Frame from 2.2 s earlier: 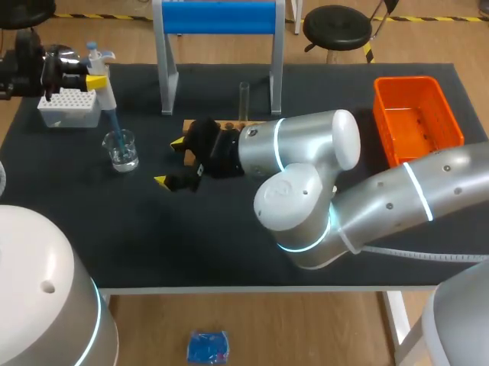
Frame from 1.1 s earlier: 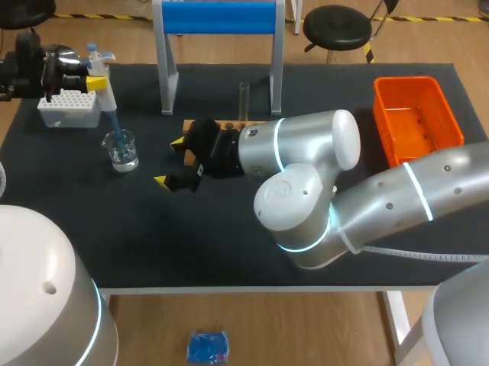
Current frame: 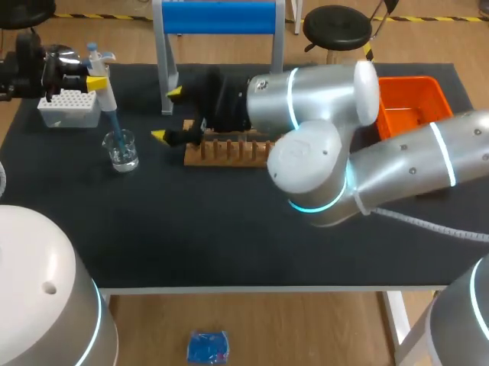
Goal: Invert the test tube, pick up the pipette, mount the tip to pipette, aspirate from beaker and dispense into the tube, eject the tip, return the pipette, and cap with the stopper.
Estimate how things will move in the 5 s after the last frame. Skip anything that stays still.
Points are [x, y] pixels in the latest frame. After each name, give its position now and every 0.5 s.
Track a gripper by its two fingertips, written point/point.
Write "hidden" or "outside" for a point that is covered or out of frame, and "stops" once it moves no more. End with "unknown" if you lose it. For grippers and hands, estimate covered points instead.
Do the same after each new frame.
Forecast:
robot's right gripper: [152, 135]/[165, 101] [145, 100]/[154, 66] [128, 69]/[135, 42] [107, 50]/[113, 33] [99, 40]/[99, 40] [89, 42]/[89, 42] [84, 39]/[84, 39] [84, 42]/[85, 42] [87, 48]/[87, 48] [88, 54]/[88, 54] [82, 45]/[83, 44]

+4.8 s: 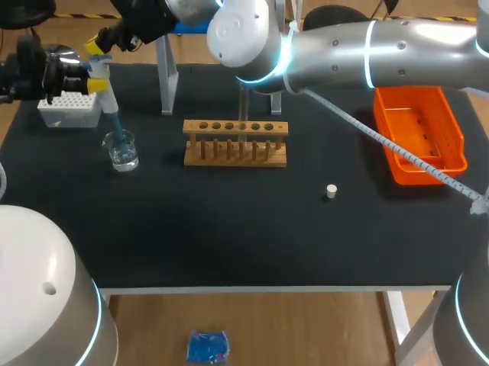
white pipette with blue tip: [107, 99] [106, 97] [105, 95] [105, 95] [105, 95] [105, 95] [105, 95] [105, 95] [105, 94] [101, 84] [107, 56]
robot's left gripper: [108, 74]/[107, 81] [107, 72]/[106, 79] [107, 72]/[106, 79] [107, 72]/[106, 79] [107, 72]/[106, 79] [107, 72]/[106, 79] [107, 72]/[106, 79] [107, 72]/[106, 79] [107, 72]/[106, 79] [102, 61]/[102, 67] [105, 32]/[105, 39]
robot's right gripper: [85, 51]/[86, 50] [89, 42]/[94, 30] [144, 56]/[154, 26] [218, 64]/[228, 32] [285, 77]/[293, 47] [304, 102]/[308, 74] [287, 113]/[290, 86] [282, 114]/[285, 88] stops

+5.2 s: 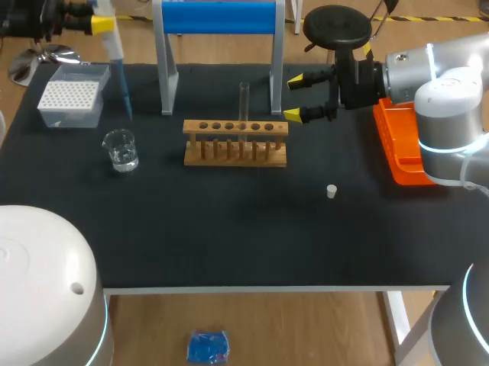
white pipette with blue tip: [112, 41] [152, 14] [190, 4] [221, 2] [238, 1] [241, 1] [242, 1] [242, 1] [242, 2] [242, 3] [241, 6]
robot's left gripper: [114, 14]/[113, 21] outside outside outside outside outside outside outside outside outside outside

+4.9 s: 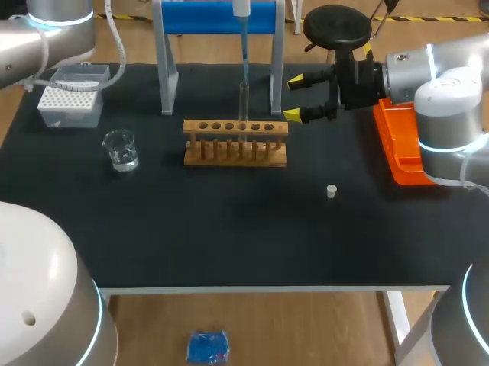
white pipette with blue tip: [241, 5] [241, 10] [238, 10] [239, 9] [240, 11] [240, 13] [239, 16] [240, 20] [241, 24] [242, 26] [242, 28]
robot's left gripper: outside outside outside outside outside outside outside outside outside outside/[248, 1] outside/[248, 3]

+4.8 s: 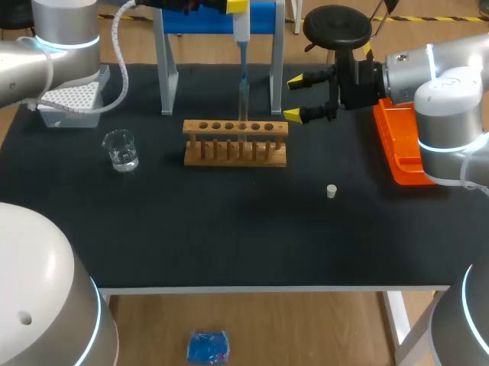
white pipette with blue tip: [242, 27] [241, 29] [241, 30] [242, 31] [242, 34] stops
robot's left gripper: outside/[248, 2] outside/[248, 5] outside/[248, 6] [249, 2]/[248, 8] [250, 4]/[248, 10] stops
robot's right gripper: [282, 114]/[285, 88] [282, 114]/[285, 88] [282, 114]/[285, 88] [282, 114]/[285, 88] [282, 114]/[285, 88] [282, 114]/[285, 88] [282, 114]/[285, 88] [282, 114]/[285, 88] [282, 114]/[285, 88] [295, 87]/[300, 60] [301, 42]/[308, 16]

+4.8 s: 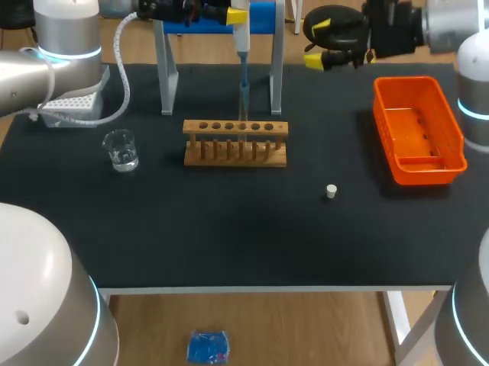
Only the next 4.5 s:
robot's right gripper: [302, 60]/[309, 34] [292, 16]/outside outside outside outside outside outside outside outside outside

